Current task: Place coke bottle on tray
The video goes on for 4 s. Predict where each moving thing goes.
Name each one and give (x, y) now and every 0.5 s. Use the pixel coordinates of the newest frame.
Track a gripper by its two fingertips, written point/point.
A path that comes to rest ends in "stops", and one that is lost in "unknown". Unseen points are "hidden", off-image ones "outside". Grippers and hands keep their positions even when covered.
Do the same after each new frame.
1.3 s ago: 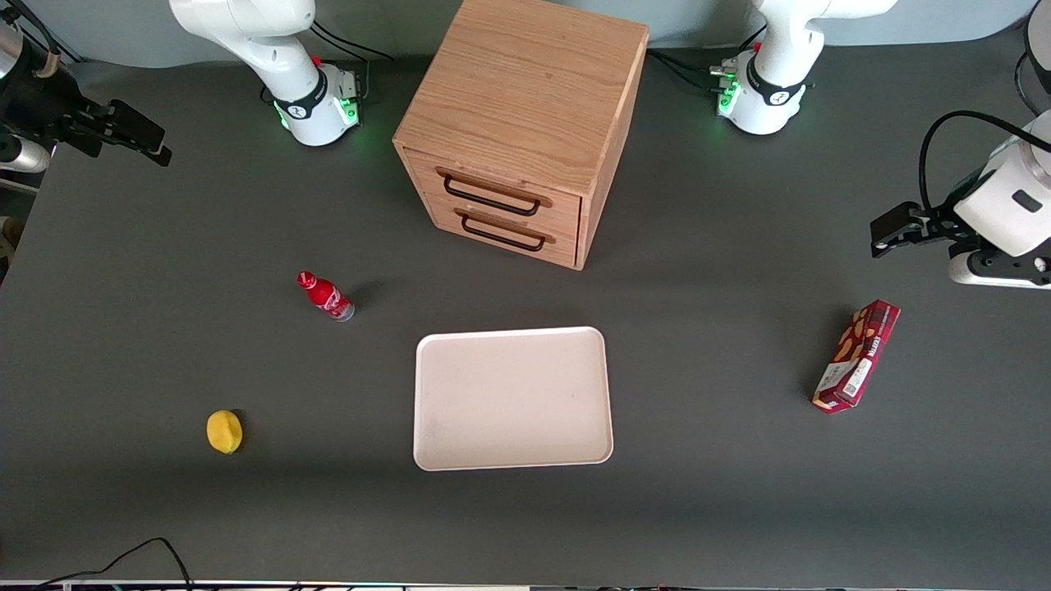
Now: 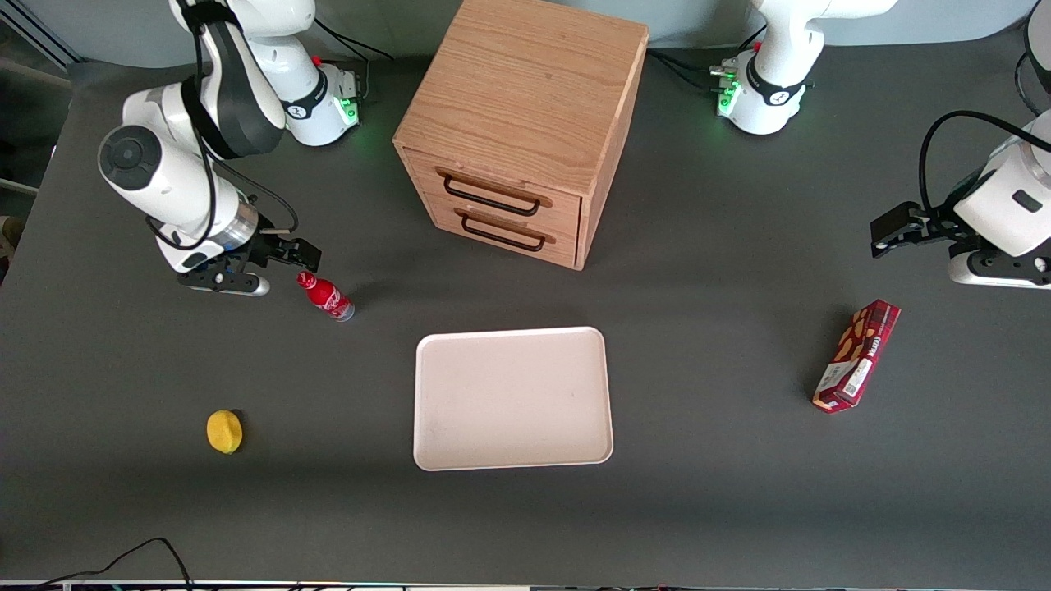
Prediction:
red coke bottle: (327, 297) (327, 297) (327, 297) (336, 309) (350, 328) (364, 348) (386, 372) (410, 398) (430, 420)
left gripper: (312, 273)/(320, 258) (319, 288)/(330, 272) (317, 291)/(325, 279) (323, 305)/(329, 295) (335, 329)/(341, 318) (347, 352)/(353, 340) (371, 373)/(377, 362) (397, 394)/(404, 384) (419, 412)/(427, 402)

